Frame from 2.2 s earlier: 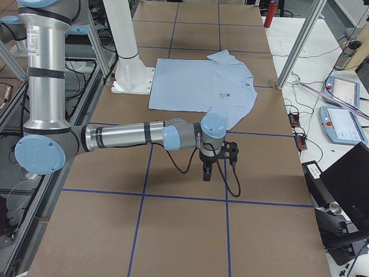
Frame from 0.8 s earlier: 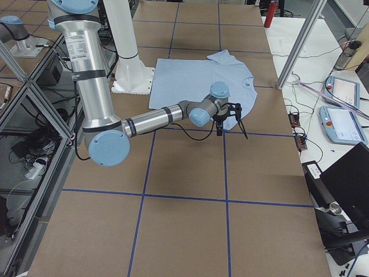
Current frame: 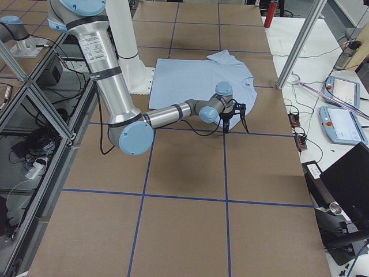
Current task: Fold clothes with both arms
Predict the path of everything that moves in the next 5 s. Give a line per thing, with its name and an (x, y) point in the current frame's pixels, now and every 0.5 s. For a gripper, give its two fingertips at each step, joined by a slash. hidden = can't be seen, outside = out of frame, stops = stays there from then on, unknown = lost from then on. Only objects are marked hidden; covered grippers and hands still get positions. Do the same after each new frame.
robot's left gripper: outside outside outside outside outside outside outside (221, 7)/(219, 10) (227, 28)/(226, 32) (228, 43)/(228, 47) (227, 47)/(227, 52)
robot's right gripper: (228, 122)/(227, 133) (228, 126)/(227, 133) (228, 127)/(227, 133) (226, 128)/(226, 131) (228, 122)/(228, 122) (228, 100)/(228, 101) (229, 86)/(229, 89) (227, 77)/(226, 89) (228, 90)/(225, 104) (217, 96)/(214, 111) (215, 97)/(212, 112)

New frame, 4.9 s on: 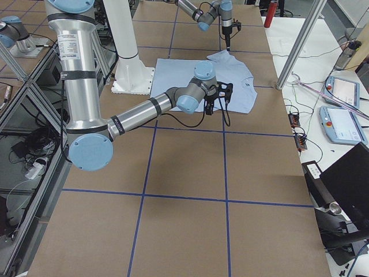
robot's left gripper: (227, 47)/(228, 51) (225, 48)/(226, 52) (224, 50)/(225, 52) (224, 51)/(224, 51) (222, 52)/(222, 52) (227, 64)/(227, 64) (226, 69)/(227, 70) (209, 52)/(211, 54) (200, 43)/(202, 44) stops
robot's right gripper: (215, 97)/(212, 113) (215, 96)/(212, 112) (215, 96)/(211, 111) (214, 95)/(211, 110) (214, 95)/(211, 110) (214, 95)/(210, 111) (213, 94)/(210, 110) (205, 92)/(199, 106) (180, 86)/(173, 97) (161, 88)/(152, 97) (154, 97)/(144, 104)

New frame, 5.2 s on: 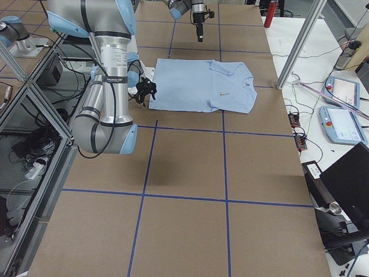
robot's left gripper: (199, 42)/(201, 43) (199, 42)/(201, 43) (200, 42)/(201, 43) (200, 41)/(201, 42) (200, 41)/(201, 42) (193, 43)/(196, 45) (171, 50)/(174, 54) (164, 54)/(166, 58) (163, 57)/(165, 61) (160, 58)/(162, 62) (158, 59)/(159, 62)
robot's right gripper: (154, 100)/(145, 106) (154, 103)/(146, 108) (153, 104)/(146, 109) (152, 105)/(147, 109) (150, 106)/(150, 106) (152, 100)/(152, 100) (155, 96)/(155, 96) stops

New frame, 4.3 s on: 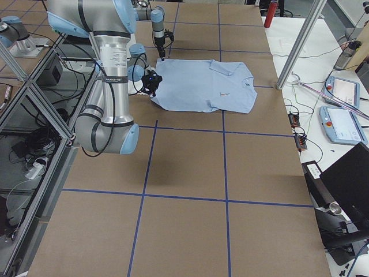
light blue t-shirt: (204, 85) (204, 85) (204, 85) (206, 85) (209, 85) (212, 84) (220, 84) (223, 85) stops
robot's left gripper: (161, 58)/(163, 61) (158, 59)/(160, 62) (156, 60)/(157, 62) (155, 58)/(155, 58) (160, 44)/(160, 44) (195, 45)/(195, 45) (223, 47)/(223, 47) (236, 52)/(236, 52) (240, 55)/(241, 56) (240, 52)/(241, 54) (238, 49)/(239, 50)
robot's right gripper: (155, 96)/(155, 96) (155, 96)/(155, 96) (155, 96)/(155, 96) (153, 94)/(153, 94) (154, 83)/(154, 83) (189, 83)/(189, 83) (225, 95)/(225, 95) (239, 102)/(239, 102) (243, 104)/(243, 104) (242, 99)/(241, 102) (214, 99)/(210, 105)

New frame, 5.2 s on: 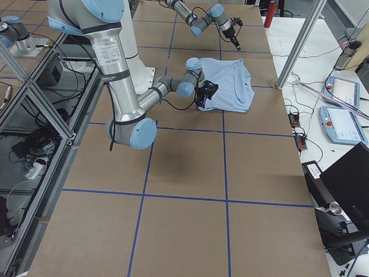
light blue t-shirt: (225, 85) (224, 85) (224, 85) (223, 85) (201, 91) (183, 96) stops
robot's left gripper: (238, 49)/(239, 50) (238, 49)/(239, 50) (238, 49)/(239, 50) (238, 49)/(239, 50) (234, 48)/(235, 49) (216, 47)/(217, 47) (188, 53)/(190, 53) (181, 66)/(184, 69) (184, 67)/(186, 70) (184, 66)/(186, 69) (187, 66)/(187, 66)
robot's right gripper: (209, 101)/(204, 107) (205, 105)/(199, 112) (202, 106)/(199, 109) (195, 104)/(195, 104) (169, 95)/(169, 95) (138, 92)/(137, 93) (152, 86)/(144, 95) (181, 88)/(172, 99) (186, 90)/(177, 101) stops

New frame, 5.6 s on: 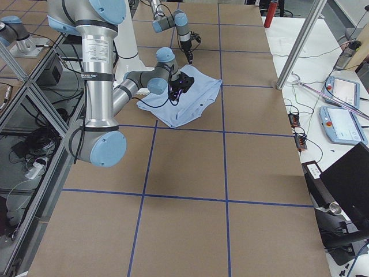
light blue t-shirt: (182, 96) (182, 96) (182, 96) (182, 96) (183, 95) (193, 92) (203, 89) (213, 86) stops
robot's left gripper: (190, 63)/(190, 63) (187, 63)/(190, 66) (186, 64)/(189, 68) (186, 66)/(187, 68) (186, 66)/(186, 67) (204, 57)/(204, 57) (235, 61)/(235, 61) (242, 63)/(243, 63) (230, 55)/(232, 56) stops
robot's right gripper: (187, 90)/(178, 101) (187, 89)/(178, 100) (187, 89)/(178, 100) (187, 89)/(178, 100) (187, 90)/(178, 101) (187, 89)/(179, 100) (190, 82)/(181, 94) (191, 82)/(183, 93) (184, 85)/(178, 96) (180, 90)/(179, 97) (181, 91)/(181, 97)

